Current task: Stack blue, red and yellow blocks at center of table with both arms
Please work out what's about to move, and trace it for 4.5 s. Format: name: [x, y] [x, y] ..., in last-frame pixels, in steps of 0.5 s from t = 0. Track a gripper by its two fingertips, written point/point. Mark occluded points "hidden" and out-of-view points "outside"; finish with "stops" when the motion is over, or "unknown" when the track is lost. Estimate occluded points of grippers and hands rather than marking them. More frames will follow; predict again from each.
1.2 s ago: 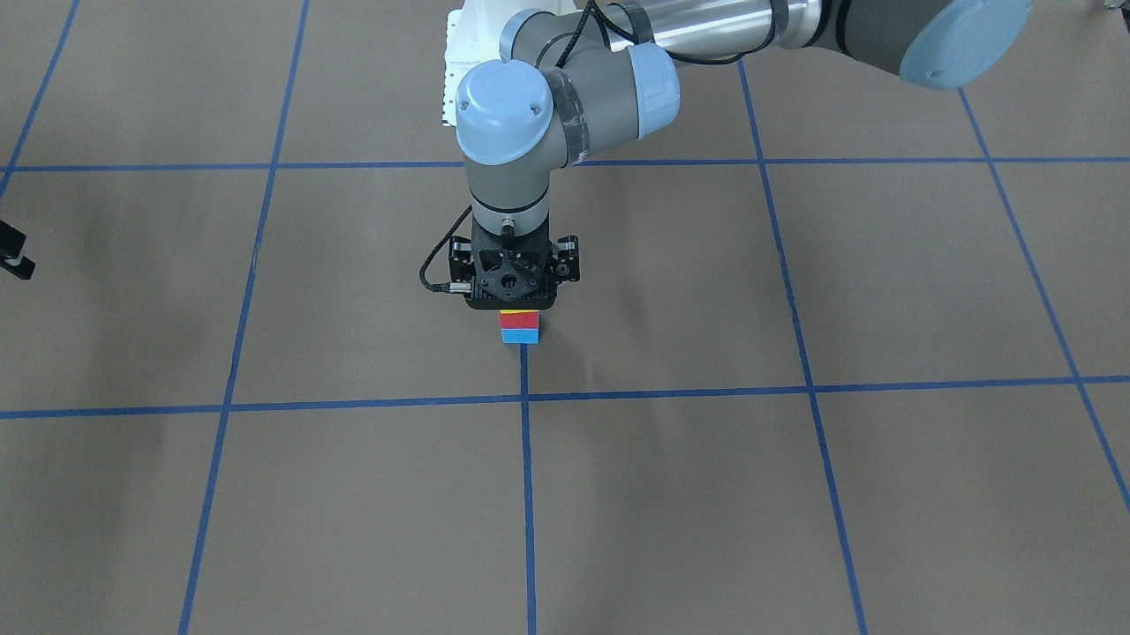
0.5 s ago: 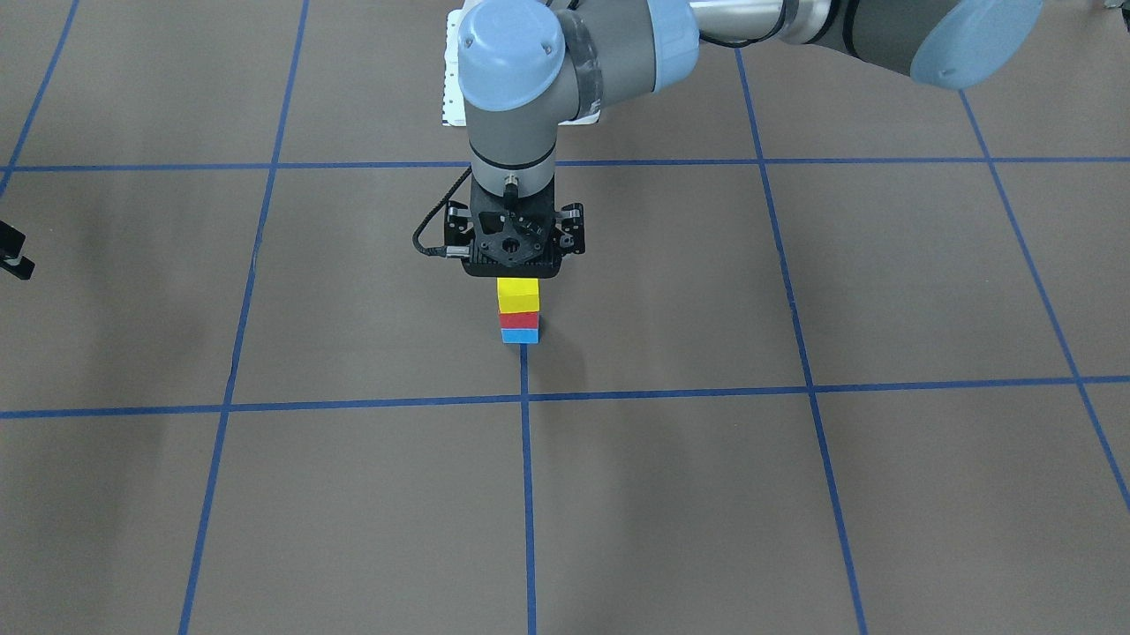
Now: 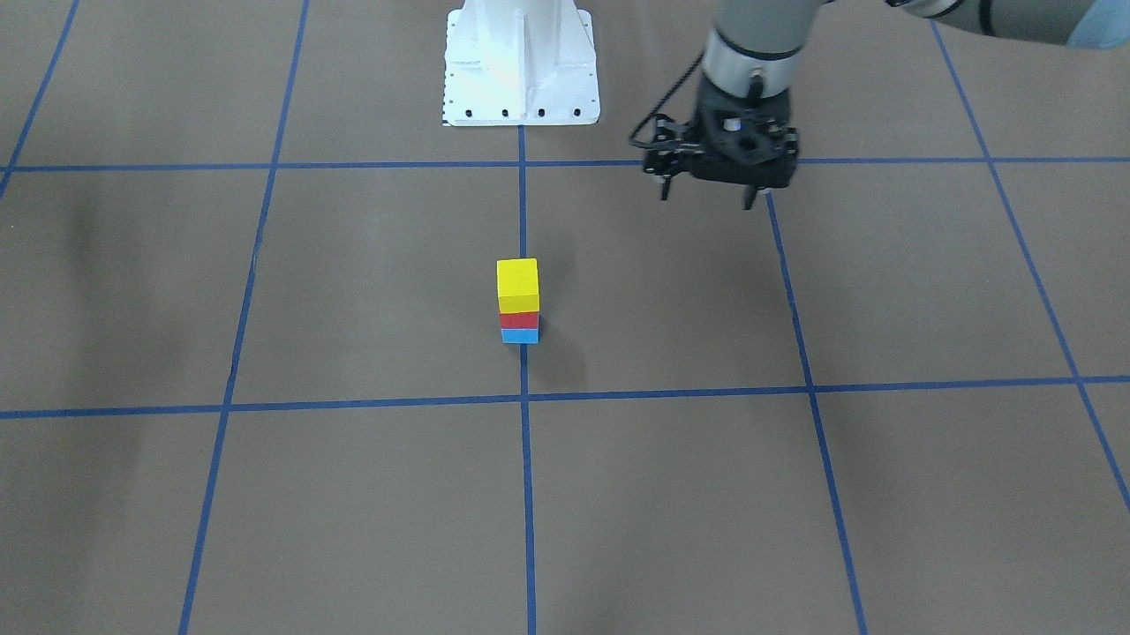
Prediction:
robot's left gripper: [751, 206]/[675, 197] [1054, 213]/[973, 199] outside/[1120, 222] outside stops

